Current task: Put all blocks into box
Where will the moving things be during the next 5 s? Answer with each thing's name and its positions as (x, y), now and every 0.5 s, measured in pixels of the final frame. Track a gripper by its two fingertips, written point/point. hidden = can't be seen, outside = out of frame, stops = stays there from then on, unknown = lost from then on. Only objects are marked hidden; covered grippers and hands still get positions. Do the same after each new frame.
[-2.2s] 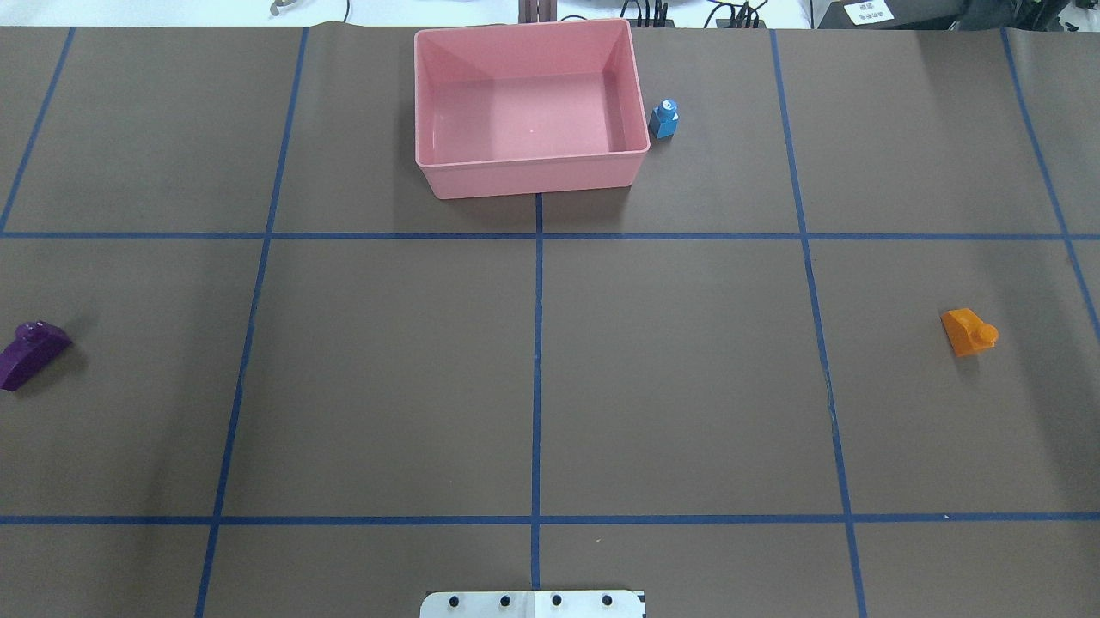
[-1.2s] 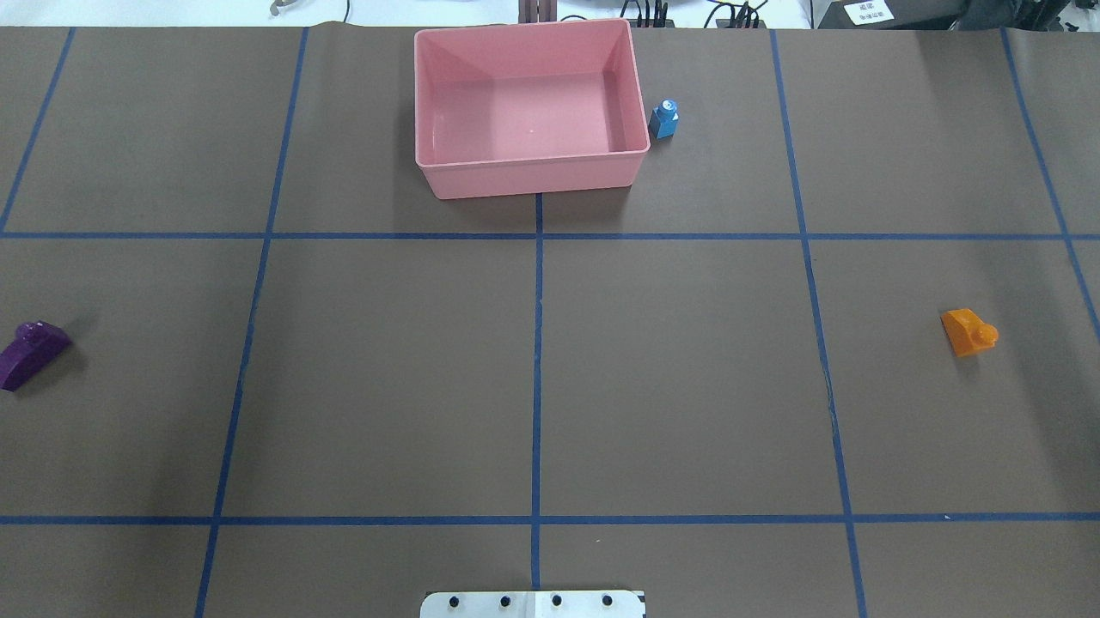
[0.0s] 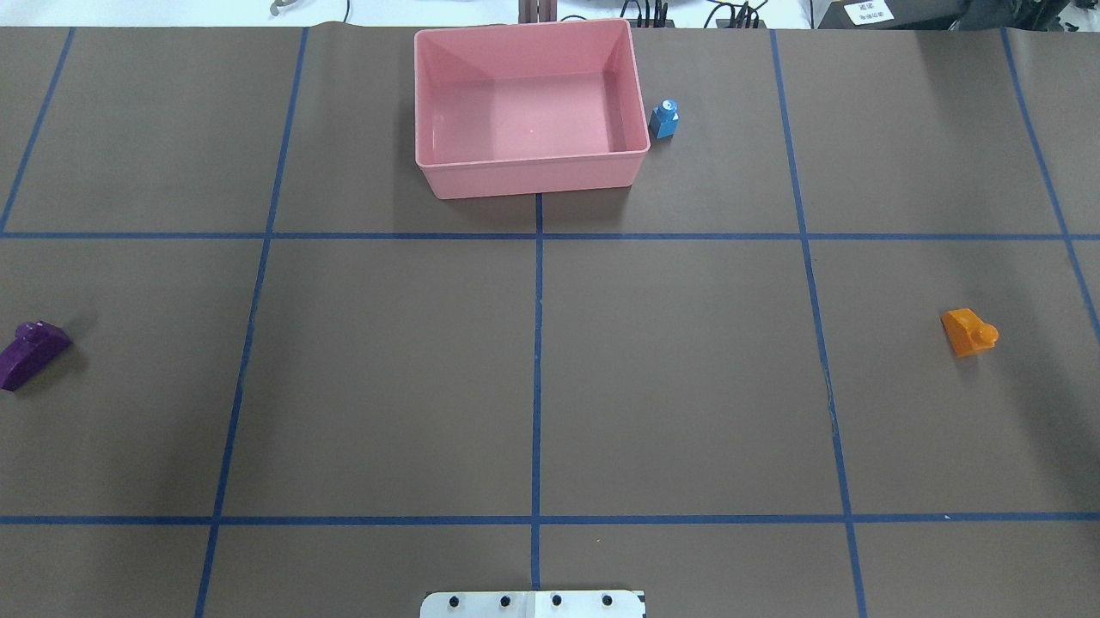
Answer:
purple block: (31, 354) (31, 354) (31, 354) (31, 354) (31, 354) (31, 354) (31, 354) (31, 353) (55, 331) (127, 275) (286, 190)
robot's left gripper: outside outside outside outside outside/(11, 334) outside/(26, 348) (11, 319)/(43, 355) (27, 332)/(44, 351) (47, 319)/(61, 333) (131, 245)/(151, 255) (284, 157)/(310, 160)
robot's right gripper: outside outside (1081, 197)/outside (1053, 200)/outside (1052, 200)/outside (1051, 199)/outside (1052, 200)/outside (1053, 201)/outside (1052, 200)/outside (1034, 187)/(1092, 162) (993, 169)/(1052, 146)

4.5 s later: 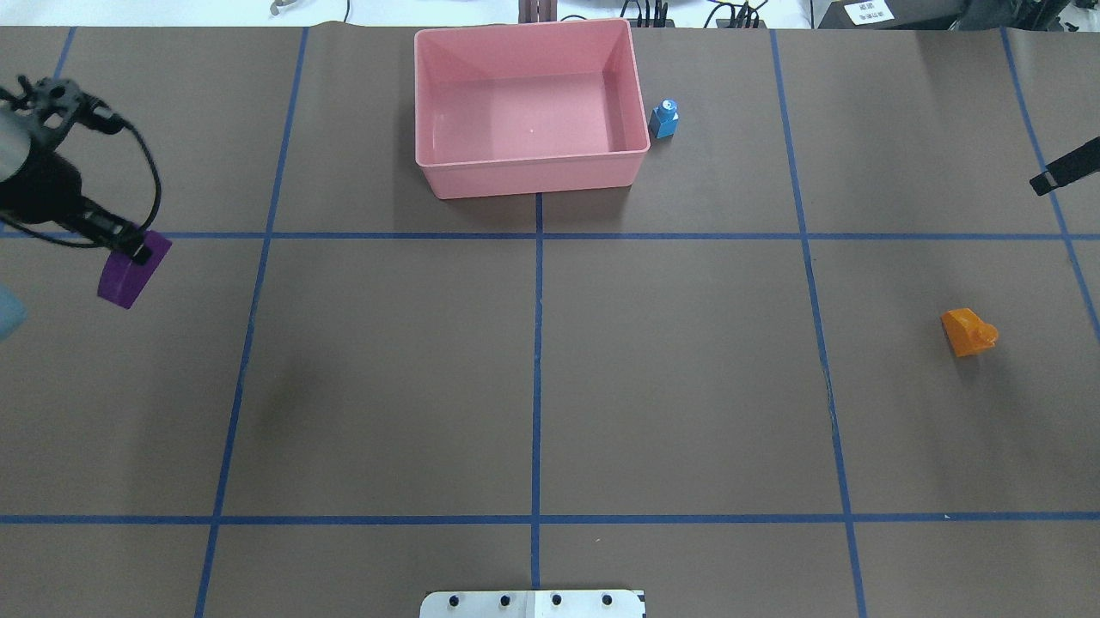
purple block: (134, 270) (302, 181) (428, 121) (473, 114) (484, 126) stops
orange block: (969, 331) (969, 331) (969, 331) (969, 331) (969, 331) (969, 331) (969, 331) (969, 331) (968, 331) (960, 324) (913, 283)
robot's left gripper: (142, 235)/(164, 244) (301, 151)/(327, 153) (420, 105)/(445, 102) (464, 93)/(488, 88) (448, 90)/(509, 76) (401, 80)/(466, 69) (213, 115)/(269, 121) (154, 129)/(209, 140) (152, 131)/(207, 141) stops
robot's right gripper: (1029, 185)/(1087, 160) (990, 168)/(1049, 145) (976, 163)/(1035, 141) (957, 160)/(1015, 139) (916, 151)/(975, 131) (876, 157)/(934, 137) (947, 235)/(1006, 217) (955, 296)/(1012, 288) (942, 332)/(997, 323) (948, 346)/(973, 341) (901, 300)/(924, 296)

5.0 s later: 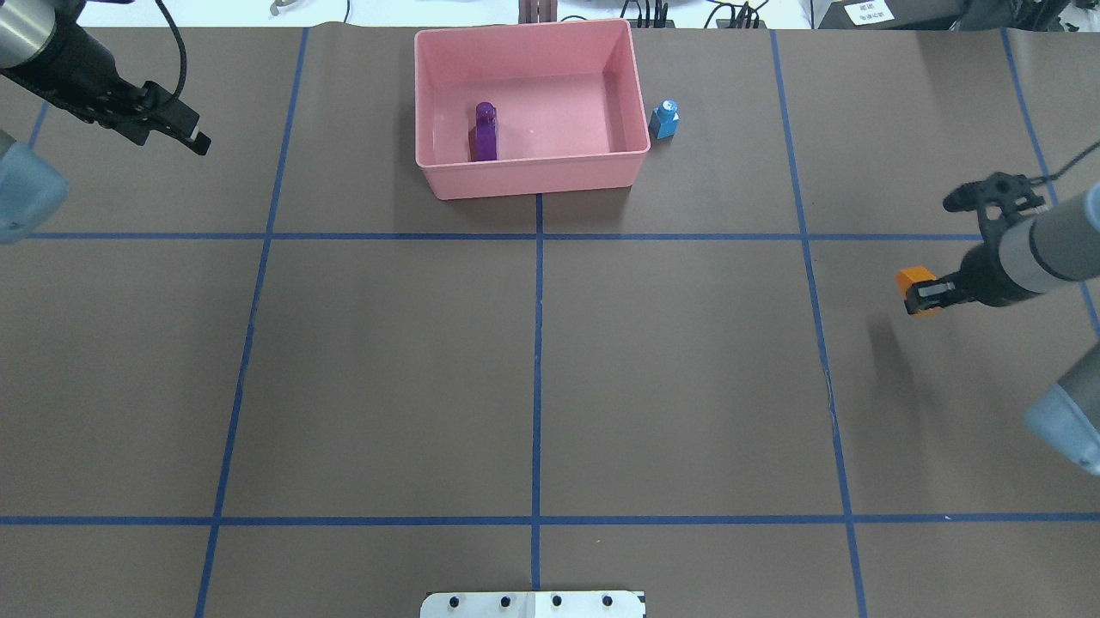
orange block: (923, 288) (793, 219) (664, 150) (580, 110) (543, 98) hidden hidden (533, 156) stops
robot's left gripper: (151, 139)/(207, 149) (147, 143)/(203, 152) (147, 144)/(203, 154) (148, 144)/(204, 154) (148, 143)/(204, 153) (134, 157)/(191, 166) (94, 244)/(151, 258) (23, 346)/(81, 377) outside outside outside/(24, 596)
robot's right gripper: (910, 308)/(933, 304) (784, 223)/(809, 219) (639, 159)/(664, 157) (560, 114)/(584, 113) (530, 108)/(555, 107) (508, 96)/(573, 99) (524, 97)/(592, 99) (581, 131)/(650, 130) (631, 157)/(703, 152) (642, 160)/(714, 154) (664, 159)/(735, 152)

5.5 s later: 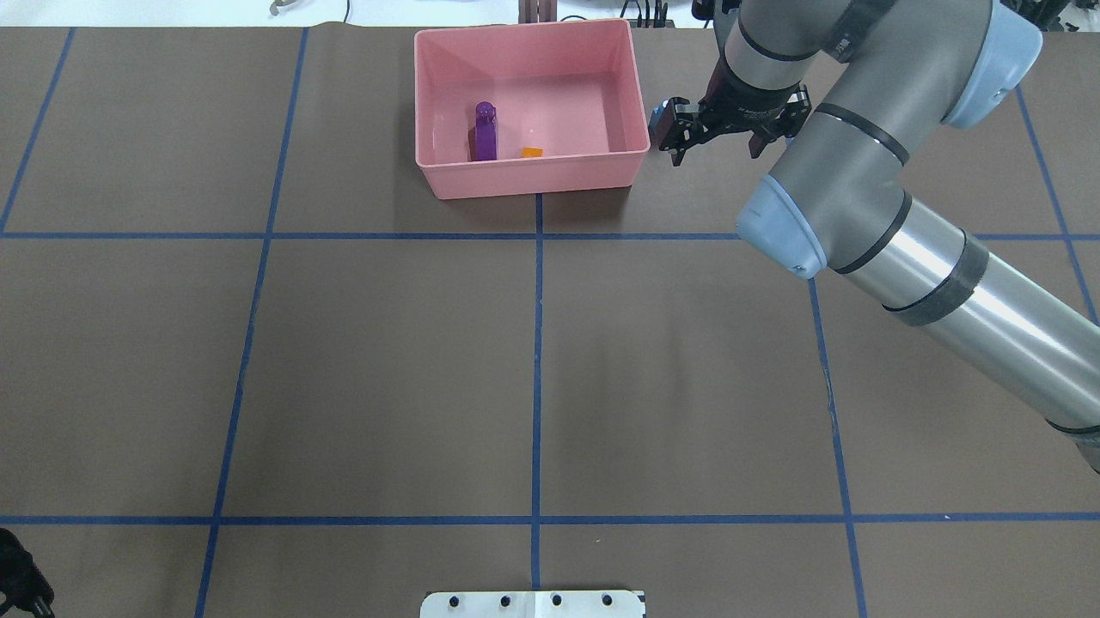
robot's left gripper: outside outside outside outside outside outside outside outside outside (65, 598)/(79, 616) (177, 475)/(196, 489)
robot's right gripper: (679, 161)/(750, 153) (680, 164)/(751, 156) (683, 166)/(753, 158) (683, 165)/(753, 158) (683, 165)/(754, 157) (683, 166)/(754, 158) (684, 166)/(754, 159) (683, 166)/(753, 158) (682, 165)/(752, 157) (684, 163)/(754, 155) (703, 143)/(773, 132)

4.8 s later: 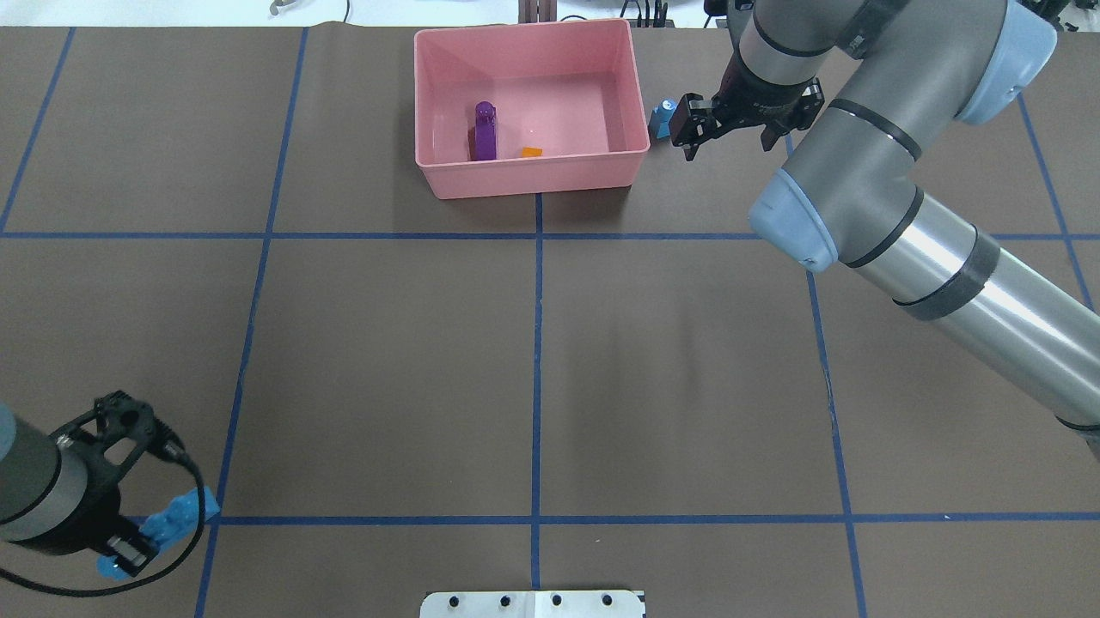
purple block: (485, 132) (485, 132) (485, 132) (485, 132) (485, 132) (482, 132) (476, 131) (467, 136) stops
long blue block: (158, 532) (229, 418) (325, 200) (384, 138) (442, 77) (478, 80) (499, 127) (512, 136) stops
robot's left gripper: (139, 526)/(156, 541) (227, 365)/(248, 378) (300, 204)/(324, 210) (382, 85)/(405, 86) (444, 43)/(466, 39) (465, 71)/(486, 67) (465, 104)/(511, 98) (453, 87)/(518, 77) (447, 83)/(513, 72) stops
robot's right gripper: (693, 152)/(763, 142) (720, 129)/(789, 113) (725, 103)/(790, 89) (715, 87)/(779, 75) (709, 83)/(769, 71) (703, 92)/(763, 82) (689, 116)/(747, 107) (682, 113)/(740, 106) (666, 101)/(720, 94) (654, 112)/(706, 106) (652, 116)/(703, 112)

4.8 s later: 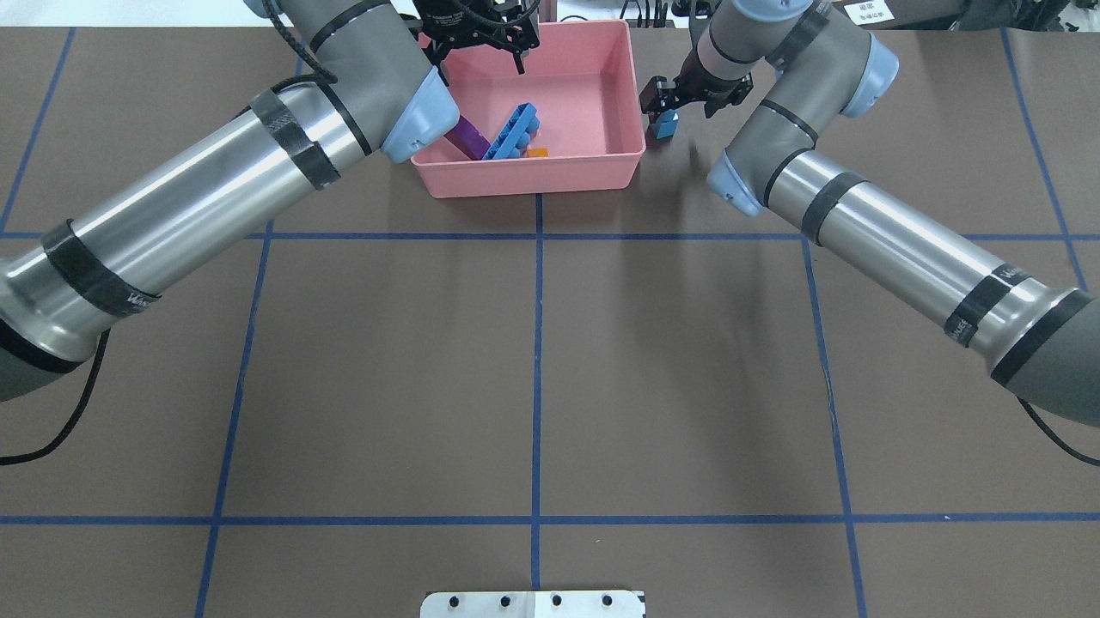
small blue block: (663, 118) (663, 118) (663, 118) (666, 115) (671, 108) (675, 100) (669, 64) (631, 47) (585, 102) (561, 118) (552, 118)
robot's left gripper: (449, 79)/(517, 68) (451, 78)/(520, 67) (451, 79)/(521, 68) (452, 79)/(521, 68) (452, 79)/(521, 68) (446, 83)/(516, 72) (391, 105)/(459, 103) (377, 107)/(446, 107) (376, 108)/(444, 109) (283, 104)/(349, 113) (90, 66)/(155, 94)
robot's right gripper: (653, 115)/(704, 111) (652, 118)/(702, 113) (654, 121)/(701, 116) (654, 124)/(689, 120) (659, 125)/(679, 123) (667, 104)/(687, 102) (658, 64)/(680, 62) (615, 47)/(639, 49) (574, 62)/(606, 65) (572, 45)/(639, 53) (646, 59)/(720, 58)

